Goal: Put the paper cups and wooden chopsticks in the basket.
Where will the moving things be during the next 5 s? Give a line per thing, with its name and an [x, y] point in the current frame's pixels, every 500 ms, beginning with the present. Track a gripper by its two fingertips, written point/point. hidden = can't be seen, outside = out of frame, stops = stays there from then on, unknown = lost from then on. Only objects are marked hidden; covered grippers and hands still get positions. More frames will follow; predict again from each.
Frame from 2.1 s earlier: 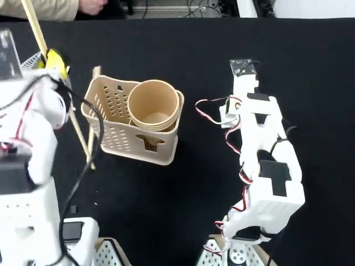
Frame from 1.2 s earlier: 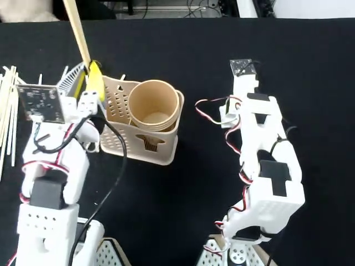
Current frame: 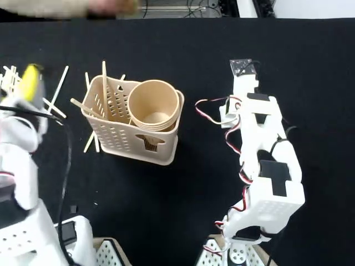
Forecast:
brown paper cup: hidden hidden hidden hidden hidden hidden hidden hidden [14, 44] [98, 57] [147, 72]
wooden chopstick: [35, 92] [35, 92] [35, 92] [35, 92] [35, 92] [35, 92] [43, 90] [52, 87] [62, 85] stops
wooden chopstick: [31, 100] [31, 100] [31, 100] [31, 100] [31, 100] [31, 100] [38, 97] [47, 93] [57, 89] stops
wooden chopstick: [14, 119] [14, 119] [14, 119] [14, 119] [14, 119] [14, 119] hidden hidden hidden hidden [23, 122]
wooden chopstick: [12, 112] [12, 112] [12, 112] [12, 112] [12, 112] [12, 112] hidden hidden hidden hidden [22, 112]
wooden chopstick: [8, 108] [8, 108] [8, 108] [8, 108] [8, 108] [8, 108] hidden hidden hidden hidden [19, 108]
wooden chopstick: [7, 108] [7, 108] [7, 108] [7, 108] [7, 108] [7, 108] hidden hidden hidden hidden [17, 108]
wooden chopstick: [5, 108] [5, 108] [5, 108] [5, 108] [5, 108] [5, 108] hidden hidden hidden hidden [16, 108]
wooden chopstick: hidden [6, 136] [6, 136] [6, 136] [6, 136] [6, 136] hidden hidden hidden hidden [13, 139]
wooden chopstick: [3, 110] [3, 110] [3, 110] [3, 110] [3, 110] [3, 110] hidden hidden hidden hidden [13, 112]
left gripper: [11, 78]/[33, 65] outside outside outside outside outside outside outside [0, 32]/[6, 24] [104, 57]/[115, 56] [159, 73]/[176, 78]

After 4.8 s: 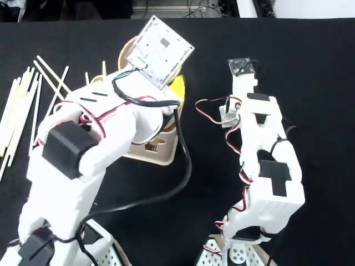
brown paper cup: [149, 65] [144, 81] [153, 104] stops
wooden chopstick: [23, 122] [23, 122] hidden [23, 122] [22, 121] [20, 117] [22, 112] [31, 112] [79, 162] [120, 228] [121, 224]
wooden chopstick: [22, 112] [22, 112] hidden [22, 112] [21, 112] [19, 111] [18, 111] [24, 92] [62, 100] [110, 180] [79, 191]
wooden chopstick: [19, 108] [19, 108] [19, 108] [19, 108] [19, 108] [18, 108] [17, 106] [16, 74] [32, 50] [77, 47] [112, 91]
wooden chopstick: [17, 108] [17, 108] [17, 108] [17, 108] [17, 108] [17, 108] [25, 104] [33, 101] hidden [33, 101] [33, 101]
wooden chopstick: [13, 139] [13, 139] hidden [13, 139] [13, 137] [13, 134] [17, 126] [19, 125] hidden [19, 125] [19, 125]
left gripper: [166, 72]/[180, 75] [149, 75]/[169, 83] [116, 52]/[165, 62] [19, 78]/[30, 74] [1, 100]/[9, 92] [2, 107]/[21, 94] [13, 98]/[26, 91] [19, 62]/[26, 58] [27, 41]/[39, 37] [69, 39]/[80, 37] [69, 60]/[101, 53]

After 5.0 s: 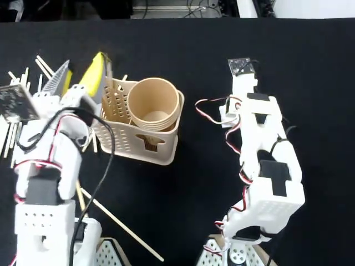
wooden chopstick: [110, 98] [110, 98] [121, 102] [124, 103] stops
wooden chopstick: [91, 112] [91, 112] [91, 112] [91, 112] [91, 112] [91, 112] [90, 111] [88, 110] [87, 109] [86, 108] [84, 107]
wooden chopstick: [79, 191] [73, 184] [73, 184] [73, 184] [73, 184] [73, 184] hidden hidden hidden hidden hidden
wooden chopstick: [112, 91] [128, 103] stops
wooden chopstick: [33, 101] [33, 101] [33, 101] [33, 101] [48, 93] [54, 90] stops
wooden chopstick: [20, 108] [20, 108] [20, 108] [20, 108] [17, 110] [21, 105] [45, 84] [68, 63] [92, 42] [116, 38] [140, 34]
wooden chopstick: [19, 125] [19, 125] [19, 125] [19, 125] [15, 122] [18, 114] [41, 111] [65, 108] [88, 105] [93, 124] [97, 142]
wooden chopstick: [16, 114] [16, 114] [16, 114] [16, 114] [14, 112] [19, 108] [43, 88] [68, 67] [92, 47] [96, 73] [100, 99]
left gripper: [69, 60]/[101, 53] [0, 86]/[22, 78] [0, 110]/[24, 105] [0, 119]/[26, 114] [8, 108]/[21, 104] [17, 84]/[24, 80] [38, 57]/[45, 53] [59, 29]/[67, 27] [80, 2]/[89, 0] [77, 1]/[97, 0] [74, 0]/[106, 0]

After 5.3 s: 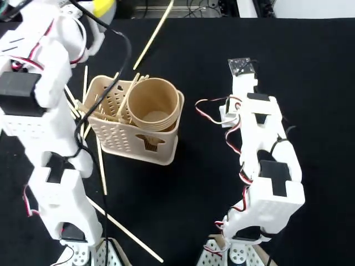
wooden chopstick: [63, 83] [63, 83] [63, 83] hidden hidden hidden [39, 55] [54, 51] [81, 44] [100, 41] [99, 43]
wooden chopstick: [58, 88] [58, 88] [58, 88] [55, 91] [52, 93] hidden [37, 55] [53, 49] [81, 39] [101, 31] [99, 33]
wooden chopstick: [54, 90] [54, 90] [54, 90] [53, 92] [51, 93] hidden [37, 55] [53, 50] [80, 41] [100, 34] [99, 36]
wooden chopstick: [154, 32] [147, 39] stops
left gripper: [72, 0]/[111, 0] [0, 36]/[2, 29] [0, 99]/[33, 94] [17, 96]/[43, 91] [35, 93]/[53, 88] [44, 93]/[55, 90] [42, 65]/[51, 62] [52, 34]/[62, 32] [72, 15]/[82, 14] [88, 0]/[97, 0] [87, 0]/[96, 0]

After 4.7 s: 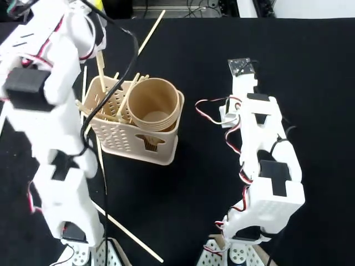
wooden chopstick: [98, 44] [100, 42] [94, 78] [90, 76] stops
wooden chopstick: [99, 33] [100, 33] [123, 47] [114, 49] stops
wooden chopstick: [98, 36] [99, 36] [122, 44] [147, 76] [141, 75] [139, 73] stops
wooden chopstick: [4, 118] [4, 118] [4, 118] [4, 118] [4, 118] [4, 118] hidden [4, 118] [11, 118] [11, 119] hidden
wooden chopstick: [2, 118] [2, 118] [2, 118] [2, 118] [2, 118] [2, 118] hidden [2, 118] [8, 118] [9, 119] hidden
left gripper: [87, 0]/[96, 0] [87, 0]/[95, 0] [83, 0]/[123, 0] [14, 12]/[25, 6] outside [0, 91]/[26, 88] [8, 103]/[43, 93] [0, 110]/[16, 104] [6, 110]/[19, 108] [8, 110]/[17, 109] outside

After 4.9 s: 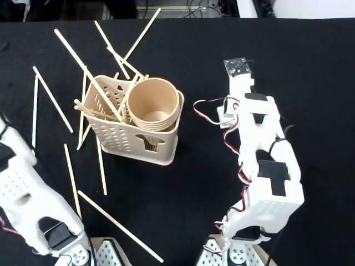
wooden chopstick: [89, 75] [89, 75] [89, 75] [87, 76] [87, 76] [93, 84] [100, 90] [106, 98] stops
wooden chopstick: hidden hidden [87, 42] [90, 51] [101, 80] [108, 96] [108, 96] [115, 95] [109, 97] stops
wooden chopstick: hidden hidden [84, 43] [87, 52] [99, 82] [106, 98] stops
left gripper: outside outside [81, 36]/[90, 32] [86, 49]/[97, 45] [65, 50]/[88, 37] [47, 39]/[72, 29] [54, 37]/[76, 32] [72, 38]/[94, 30] [53, 19]/[79, 15] [25, 80]/[51, 73] [33, 93]/[47, 89]

